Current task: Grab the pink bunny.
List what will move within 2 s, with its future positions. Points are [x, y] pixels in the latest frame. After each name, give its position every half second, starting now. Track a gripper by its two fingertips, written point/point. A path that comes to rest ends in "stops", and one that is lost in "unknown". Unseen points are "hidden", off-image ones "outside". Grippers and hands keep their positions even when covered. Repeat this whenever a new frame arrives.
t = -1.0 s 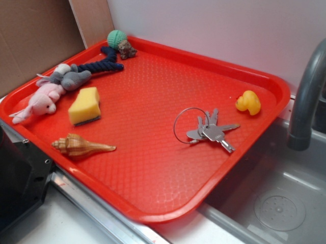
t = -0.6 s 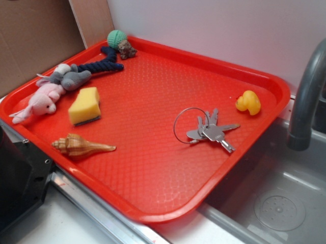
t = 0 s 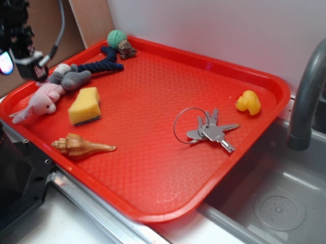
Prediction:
pink plush bunny: [42, 101] [43, 99] [52, 93] [39, 71] [26, 49]
gray plush animal: [67, 77] [68, 76] [73, 72] stops
robot's right gripper: [7, 72]/[35, 77] [24, 112]/[51, 117] [45, 106]/[69, 111] [48, 108]/[67, 111] [30, 81]/[50, 84]

